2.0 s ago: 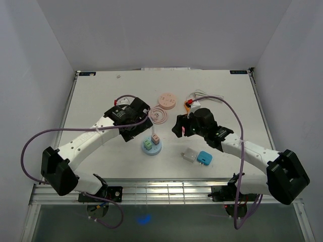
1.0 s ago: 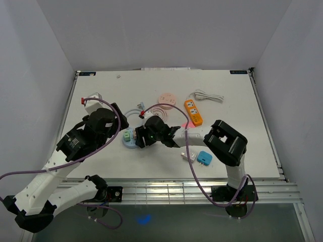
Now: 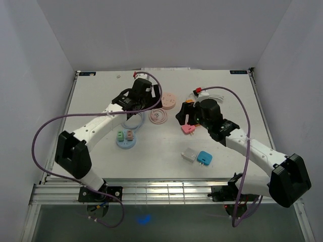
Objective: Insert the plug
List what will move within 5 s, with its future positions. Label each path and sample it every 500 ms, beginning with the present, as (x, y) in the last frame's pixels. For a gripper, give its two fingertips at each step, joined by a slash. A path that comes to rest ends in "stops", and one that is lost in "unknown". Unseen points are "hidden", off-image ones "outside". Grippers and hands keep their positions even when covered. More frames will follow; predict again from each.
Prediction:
round pink power socket: (167, 101) (167, 101) (167, 101) (166, 104) (163, 119) (165, 140) stops
robot's left gripper: (144, 105)/(160, 103) (158, 98)/(172, 98) (160, 87)/(173, 87) (163, 93)/(175, 94) (161, 107)/(172, 109) (163, 123)/(178, 125) (149, 108)/(165, 107) (143, 120)/(158, 119) (143, 124)/(158, 123) stops
robot's right gripper: (176, 115)/(188, 113) (187, 118)/(199, 117) (188, 118)/(199, 117) (189, 118)/(201, 117) (191, 122)/(203, 121) (190, 128)/(204, 127) (185, 128)/(198, 124) (182, 127)/(194, 122) (182, 134)/(195, 129) (182, 132)/(195, 127) (182, 130)/(194, 125)

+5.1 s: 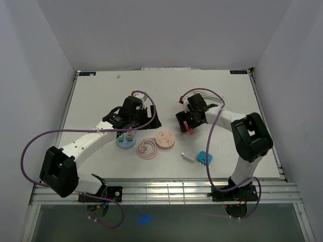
bright pink plug: (188, 128) (188, 129) (182, 126) (173, 127) (170, 126) (167, 126) (166, 126) (166, 126) (165, 125) (161, 120) (159, 117)
robot's left gripper: (145, 125)/(160, 124) (143, 125)/(157, 122) (150, 120)/(162, 119) (156, 120)/(167, 119) (162, 124)/(170, 121) (164, 128)/(169, 126) (166, 130)/(171, 128) (167, 132)/(170, 130) (167, 130)/(169, 130) (159, 124)/(161, 124) (159, 119)/(161, 121)
robot's right gripper: (181, 131)/(193, 125) (182, 131)/(191, 126) (176, 127)/(185, 120) (168, 130)/(176, 121) (166, 132)/(173, 122) (164, 132)/(171, 121) (163, 131)/(170, 121) (163, 132)/(169, 121) (161, 133)/(170, 119) (170, 130)/(180, 117) (177, 132)/(190, 123)

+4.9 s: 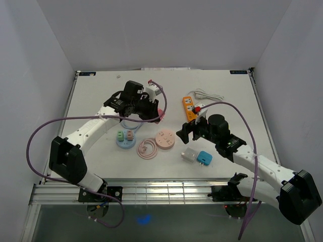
bright pink plug: (158, 115) (161, 124) (161, 128) (162, 129) (162, 129) (162, 129) stops
robot's left gripper: (158, 119)/(160, 120) (159, 127)/(161, 129) (159, 131)/(161, 132) (160, 131)/(162, 133) (160, 131)/(162, 132) (160, 132)/(162, 134) stops
robot's right gripper: (176, 132)/(189, 123) (181, 131)/(194, 124) (183, 130)/(196, 124) (184, 129)/(198, 123) stops

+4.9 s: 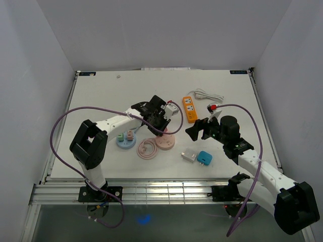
robot's left gripper: (160, 133)/(162, 135) (160, 134)/(161, 136) (160, 134)/(161, 136) (160, 135)/(162, 137) (161, 135)/(163, 137) (160, 134)/(163, 137) (158, 128)/(168, 138) (152, 116)/(166, 125) (148, 117)/(163, 122) stops
robot's right gripper: (186, 129)/(199, 124) (186, 129)/(198, 124) (187, 130)/(200, 124) (188, 129)/(201, 124) (189, 128)/(202, 123) (190, 128)/(203, 124) (190, 129)/(203, 124) (201, 127)/(216, 131) (207, 141)/(222, 150) (201, 150)/(216, 159) (200, 151)/(215, 161)

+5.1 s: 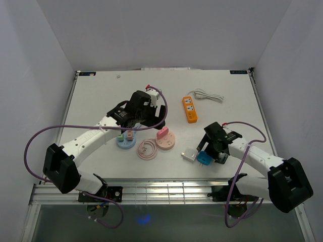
blue plug: (204, 158) (204, 158) (203, 152) (196, 138) (184, 129) (182, 129) (182, 130) (180, 133) (175, 129) (169, 125) (167, 130)
robot's left gripper: (150, 118)/(164, 124) (150, 119)/(164, 125) (154, 121)/(168, 126) (169, 119)/(180, 120) (177, 124)/(185, 121) (179, 130)/(185, 127) (181, 132)/(185, 131) (182, 134)/(183, 133) (174, 129)/(176, 130) (167, 127)/(170, 128) (165, 131)/(167, 133)
robot's right gripper: (200, 151)/(215, 160) (201, 151)/(212, 157) (199, 145)/(211, 148) (189, 134)/(200, 130) (177, 127)/(186, 120) (175, 128)/(183, 119) (175, 129)/(183, 121) (174, 129)/(184, 119) (179, 129)/(191, 117) (185, 132)/(199, 124) (189, 130)/(203, 127)

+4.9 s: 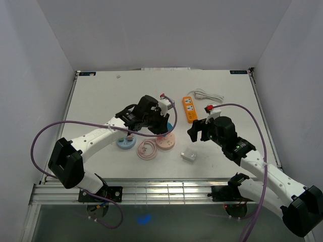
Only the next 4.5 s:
robot's left gripper: (165, 130)/(168, 131) (165, 135)/(167, 137) (164, 135)/(167, 138) (165, 136)/(168, 138) (166, 139)/(168, 141) (167, 138)/(169, 141) (168, 139)/(170, 141) (168, 139)/(171, 141) stops
robot's right gripper: (188, 130)/(202, 126) (192, 129)/(206, 127) (193, 129)/(207, 127) (194, 129)/(208, 128) stops

